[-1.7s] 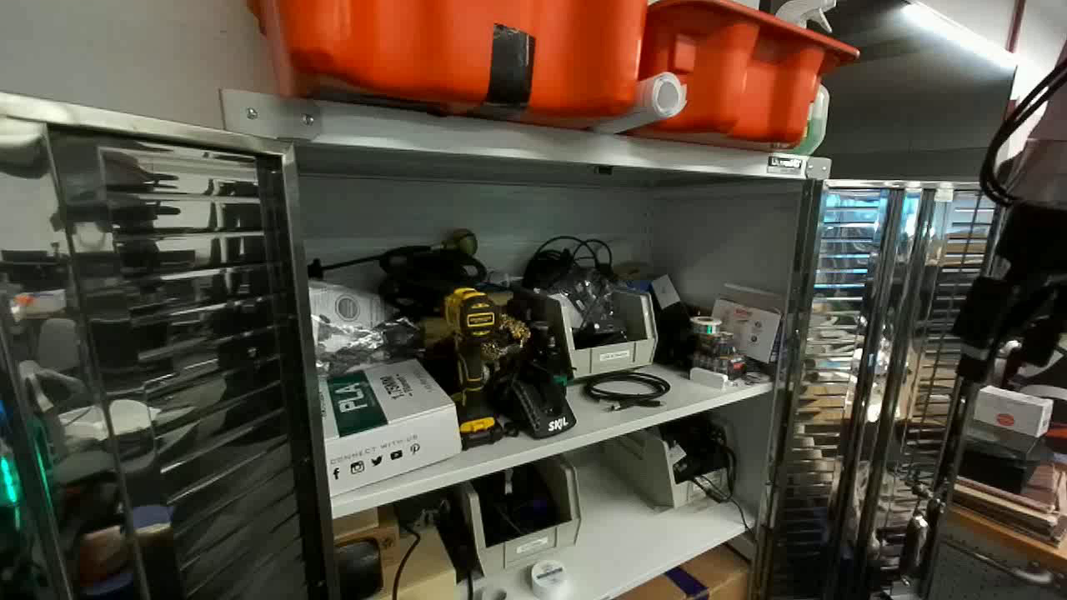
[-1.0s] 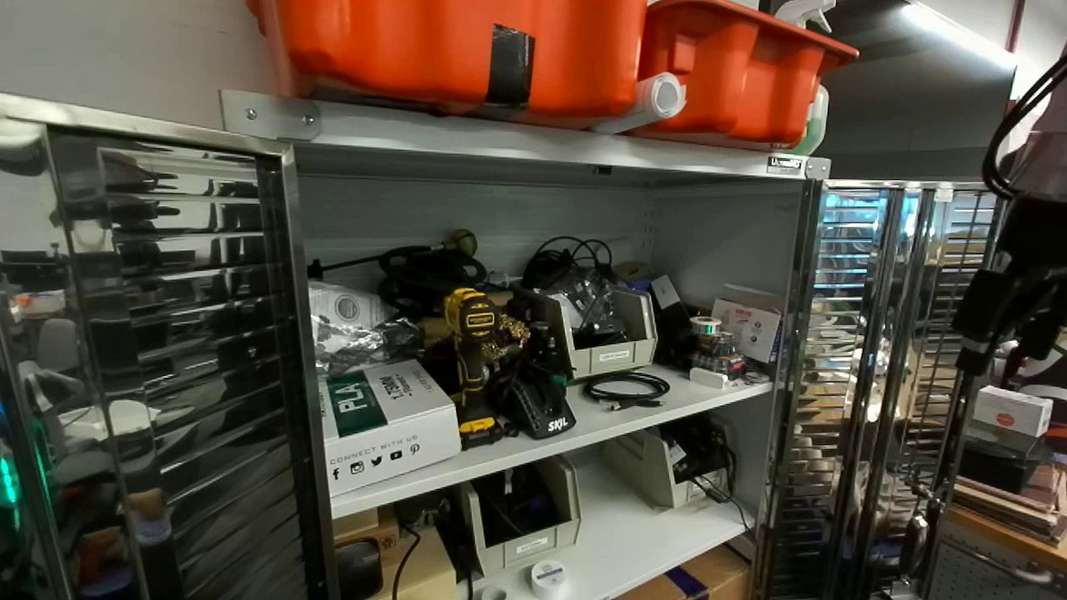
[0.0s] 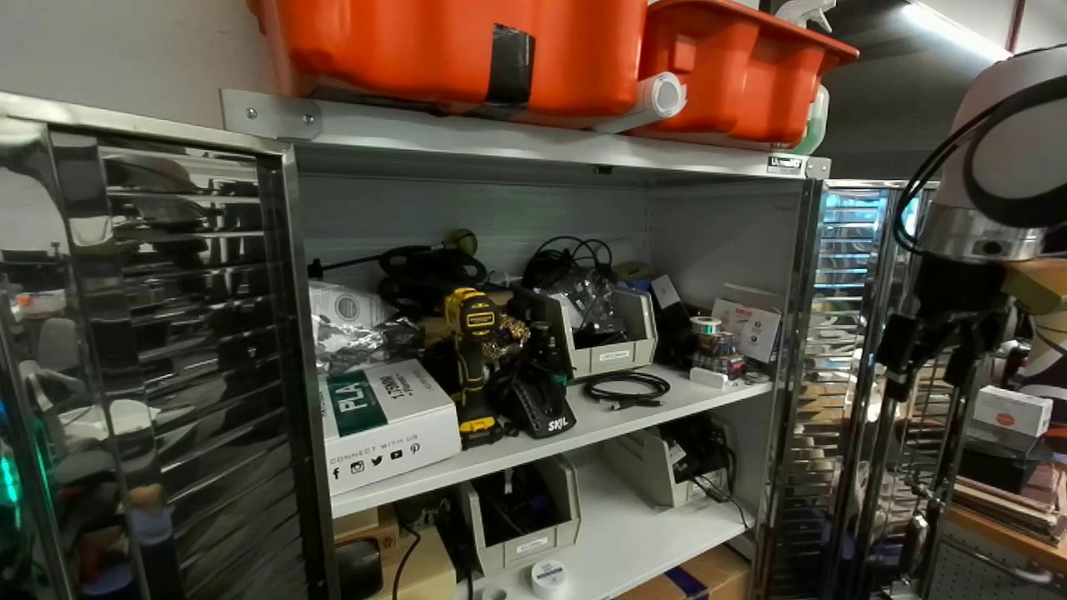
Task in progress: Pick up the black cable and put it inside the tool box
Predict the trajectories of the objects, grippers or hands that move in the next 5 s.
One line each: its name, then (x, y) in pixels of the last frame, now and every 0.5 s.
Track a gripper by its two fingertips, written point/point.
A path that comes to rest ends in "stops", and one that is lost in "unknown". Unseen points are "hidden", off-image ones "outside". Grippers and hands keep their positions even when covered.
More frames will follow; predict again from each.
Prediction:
gripper: (953, 384)/(899, 399) (880, 404)/(829, 416) (820, 405)/(770, 410) (769, 399)/(718, 383) (747, 392)/(701, 367) (732, 396)/(688, 374) (732, 401)/(688, 379) (733, 401)/(688, 379) (724, 402)/(680, 379) (703, 408)/(657, 386) (685, 412)/(641, 391)

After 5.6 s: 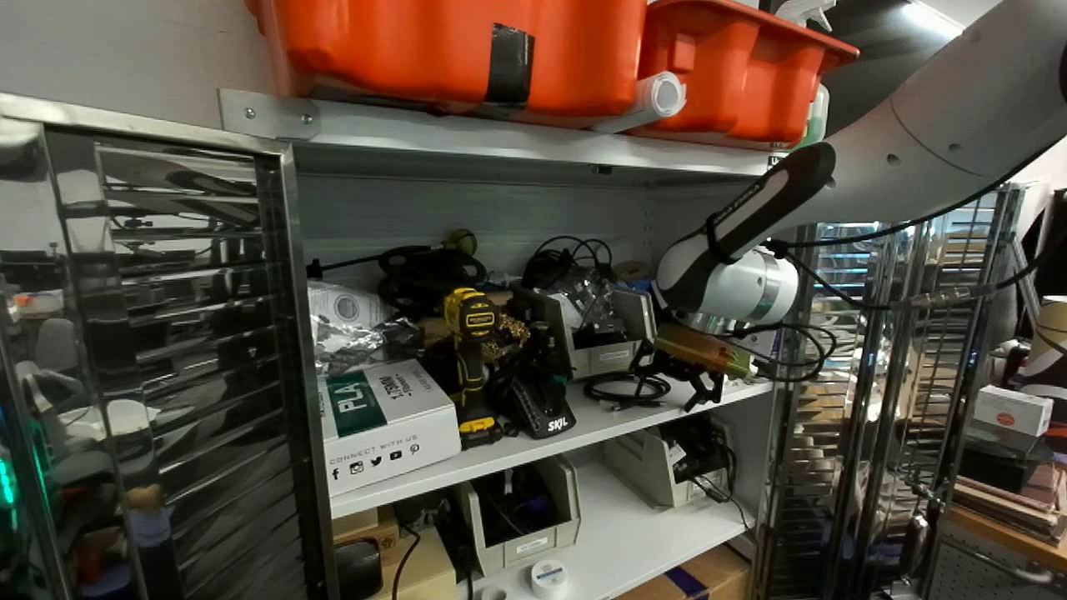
coiled black cable: (627, 390) (632, 394) (637, 397) (639, 403) (645, 394) (650, 385) (648, 372) (649, 348) (645, 310) (641, 283) (617, 285)
gripper: (686, 414)/(640, 397) (690, 417)/(647, 407) (681, 416)/(664, 412) (680, 416)/(670, 414) (688, 411)/(678, 408) (706, 389)/(697, 385) (676, 351)/(669, 346) (676, 325)/(671, 321) (672, 292)/(668, 288) (669, 270)/(666, 265) (645, 256)/(642, 251)

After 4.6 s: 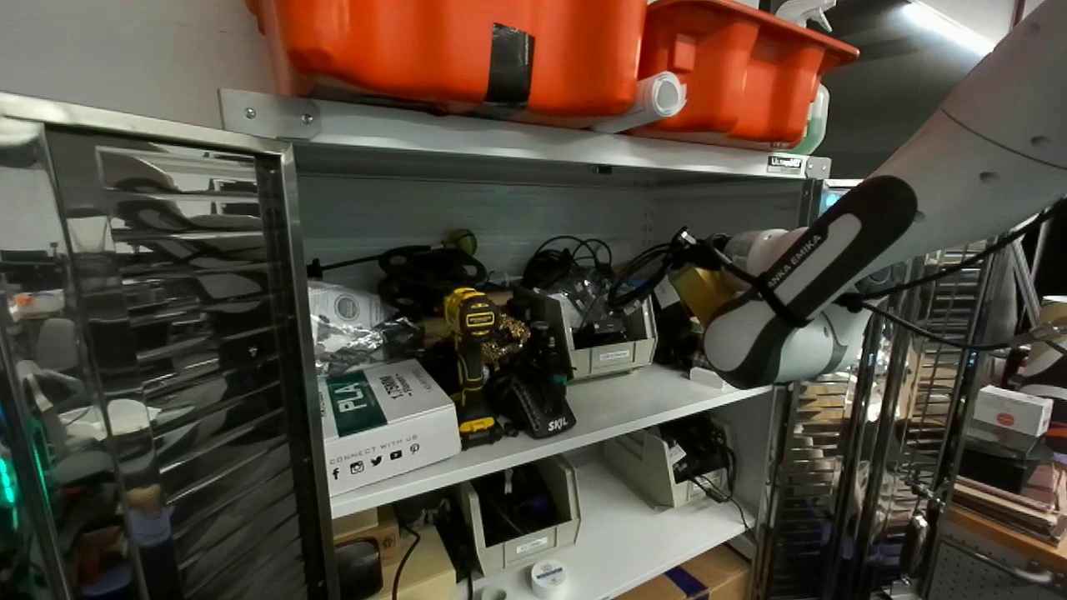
coiled black cable: (640, 278) (611, 287) (589, 294) (587, 296) (591, 301) (595, 308) (600, 314) stops
gripper: (667, 264)/(664, 260) (640, 261)/(636, 257) (612, 291)/(607, 285) (609, 298)/(589, 275) (621, 314)/(593, 285) (620, 315)/(591, 286) (616, 333)/(584, 306) (634, 320)/(603, 293) (650, 308)/(619, 282) (663, 315)/(630, 289) (671, 336)/(632, 312)

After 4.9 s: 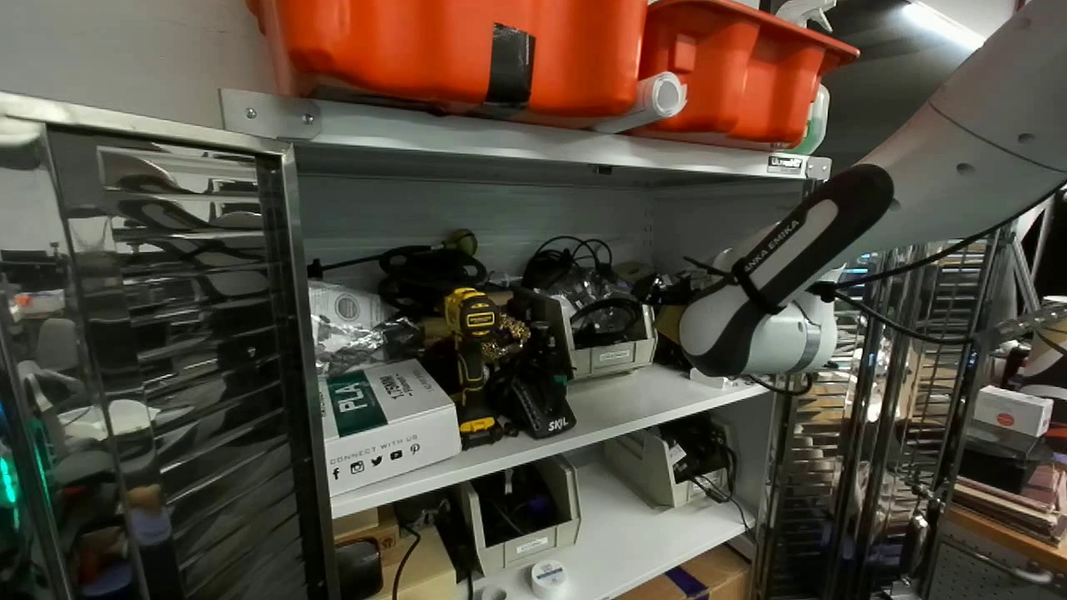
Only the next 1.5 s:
gripper: (671, 331)/(633, 307) (672, 367)/(628, 345) (670, 410)/(617, 390) (761, 424)/(700, 407)

